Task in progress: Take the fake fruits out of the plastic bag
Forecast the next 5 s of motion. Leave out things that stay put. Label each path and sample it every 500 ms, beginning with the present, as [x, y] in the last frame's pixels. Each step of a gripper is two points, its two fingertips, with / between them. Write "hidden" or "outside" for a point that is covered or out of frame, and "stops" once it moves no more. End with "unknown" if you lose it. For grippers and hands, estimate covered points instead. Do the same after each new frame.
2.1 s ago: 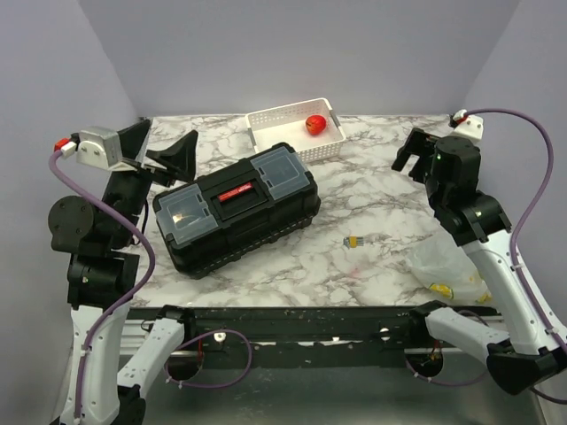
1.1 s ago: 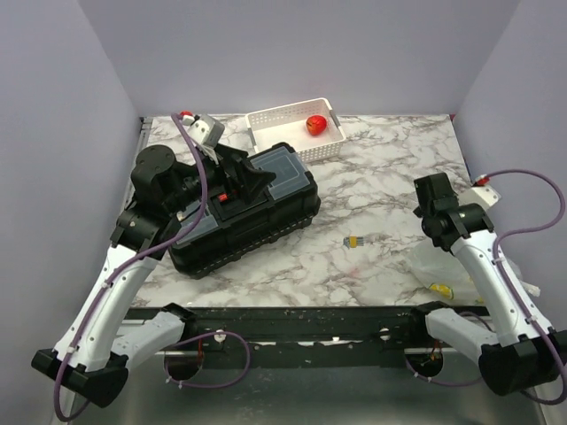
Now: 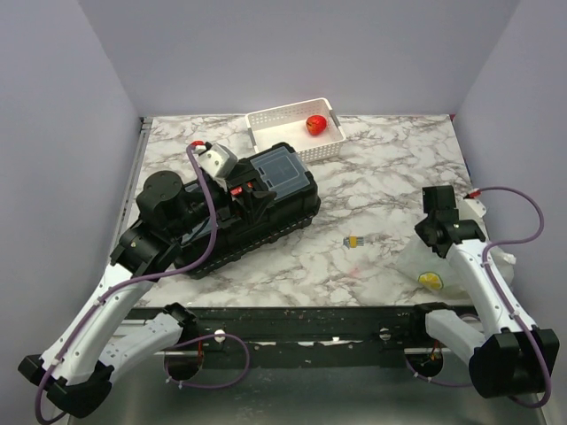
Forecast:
lemon-print plastic bag: [451, 261] [438, 259] [435, 259] [433, 260] [429, 262] [406, 251] [343, 261] [312, 267] [313, 267] [312, 269] [309, 274]
robot's left gripper: [248, 166]/[276, 192] [253, 168]/[280, 193] [255, 169]/[281, 193] [258, 171]/[284, 197] [258, 171]/[284, 198] [260, 172]/[286, 198] [262, 172]/[288, 198] [262, 172]/[288, 197] [265, 174]/[292, 198] [287, 215]/[307, 233] [298, 244]/[317, 259]
robot's right gripper: [427, 233]/[428, 233] [400, 232]/[400, 232] [367, 236]/[367, 236] [401, 223]/[427, 245] [404, 233]/[423, 245] [381, 235]/[381, 235] [300, 247]/[300, 247] [267, 253]/[285, 251] [305, 220]/[330, 217] [323, 242]/[334, 241] [324, 247]/[324, 247]

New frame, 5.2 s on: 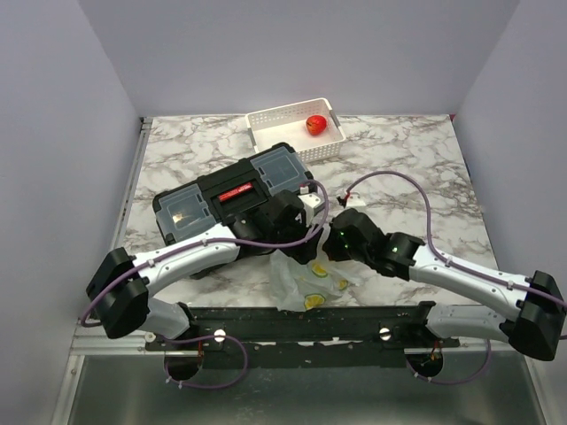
lemon-print plastic bag: [308, 276] [309, 268] [306, 264] [303, 267] [304, 272] [303, 277] [302, 273] [306, 266] [310, 266] [303, 273] [306, 270]
robot's left gripper: [299, 242]/[315, 255] [304, 242]/[305, 243] [290, 237]/[290, 237] [298, 237]/[298, 237] [299, 237]/[299, 237] [298, 242]/[313, 257] [304, 252]/[304, 252] [303, 241]/[303, 241] [291, 241]/[291, 241] [290, 252]/[290, 252] [284, 244]/[284, 244]
robot's right gripper: [324, 246]/[324, 246] [332, 238]/[332, 238] [349, 236]/[355, 236] [304, 242]/[320, 237] [309, 248]/[319, 245] [314, 249]/[326, 245] [310, 256]/[321, 253] [325, 241]/[325, 241] [341, 242]/[342, 242] [310, 250]/[326, 245] [335, 240]/[335, 240]

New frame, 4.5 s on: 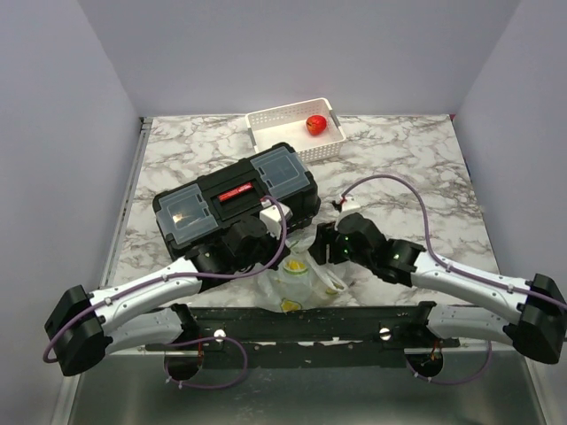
robot's left gripper: [290, 251]/[290, 251] [284, 245]/[284, 245] [281, 241]/[281, 241] [284, 229]/[300, 242] [293, 218]/[309, 238] [296, 226]/[309, 241] [298, 250]/[307, 264] [297, 244]/[297, 244] [295, 234]/[295, 234] [292, 227]/[292, 227] [290, 224]/[290, 224]
robot's right gripper: [310, 249]/[327, 244] [332, 241]/[333, 241] [356, 235]/[357, 235] [350, 240]/[351, 240] [350, 243]/[351, 243] [344, 252]/[345, 253] [349, 255]/[350, 255] [349, 251]/[356, 252] [326, 232]/[346, 227] [308, 234]/[328, 221] [301, 235]/[308, 229]

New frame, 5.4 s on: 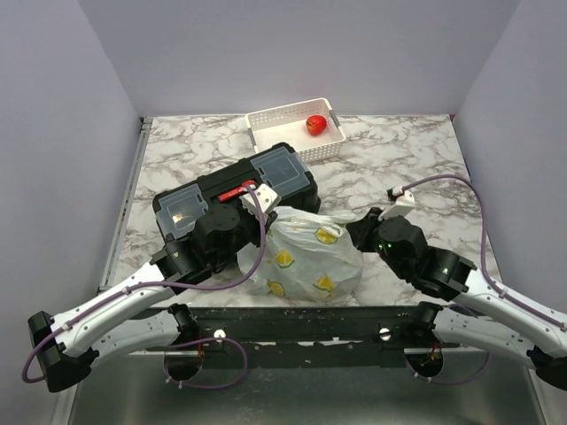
lemon-print plastic bag: [304, 254] [305, 248] [305, 247] [305, 251] [303, 254] [302, 255] [310, 252] [344, 220] [347, 215] [338, 225] [338, 225]
robot's left gripper: [276, 213]/[276, 213] [275, 211]/[275, 211] [274, 212]/[274, 212] [275, 211]/[277, 214] [289, 196]/[309, 221] [315, 199]/[330, 228] [327, 195]/[327, 195] [374, 138]/[374, 138] [348, 146]/[348, 146] [307, 205]/[307, 205] [300, 206]/[302, 209]
robot's right gripper: [350, 223]/[353, 223] [348, 225]/[372, 227] [337, 180]/[369, 188] [327, 190]/[335, 190] [334, 189]/[335, 189] [335, 191]/[335, 191] [350, 197]/[350, 197] [398, 172]/[398, 172] [390, 190]/[392, 190] [359, 223]/[379, 224] [340, 194]/[367, 191]

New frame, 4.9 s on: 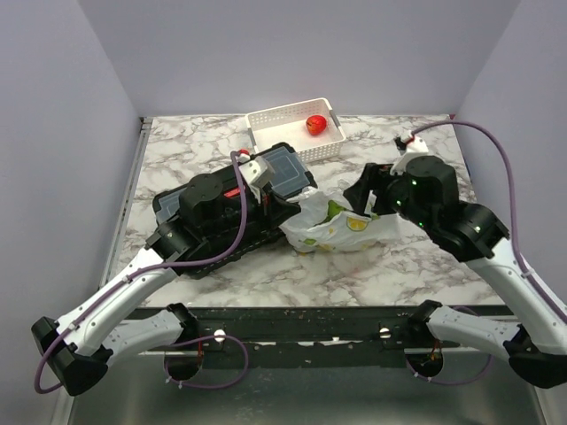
lemon-print plastic bag: [338, 225] [341, 223] [341, 223] [341, 221] [340, 222] [339, 222] [337, 223] [335, 225] [337, 228] [337, 233] [339, 246]
robot's left gripper: [301, 207]/[301, 208] [295, 182]/[310, 199] [319, 174]/[340, 200] [341, 163]/[341, 163] [320, 191]/[320, 191] [313, 191]/[313, 191] [294, 188]/[294, 188] [296, 203]/[296, 203] [304, 205]/[304, 205] [310, 199]/[310, 199] [300, 195]/[300, 195]
robot's right gripper: [345, 192]/[372, 190] [340, 200]/[367, 195] [335, 190]/[362, 183] [336, 198]/[362, 190] [323, 209]/[350, 195] [365, 204]/[365, 204] [384, 260]/[384, 260] [367, 227]/[388, 229] [333, 191]/[346, 189] [332, 235]/[336, 235] [344, 270]/[352, 275]

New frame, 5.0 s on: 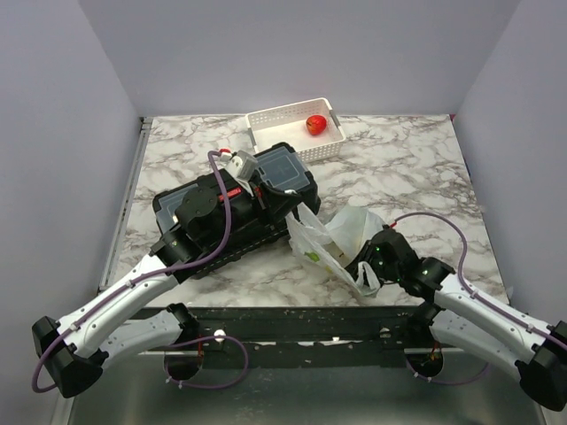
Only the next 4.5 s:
yellow fake fruit: hidden [356, 252] hidden hidden hidden hidden hidden hidden [329, 242] [323, 227]
robot's left gripper: [300, 194]/[300, 194] [301, 216]/[301, 216] [295, 224]/[295, 224] [284, 234]/[284, 234] [282, 236]/[282, 236] [283, 236]/[283, 236] [282, 238]/[282, 238] [286, 223]/[286, 223] [282, 223]/[282, 223] [285, 217]/[285, 217]
robot's right gripper: [344, 271]/[352, 275] [330, 239]/[345, 239] [304, 284]/[315, 279] [308, 269]/[329, 267] [342, 251]/[364, 255] [350, 240]/[378, 251] [350, 236]/[373, 245] [337, 241]/[356, 244] [316, 241]/[333, 239] [310, 221]/[326, 218]

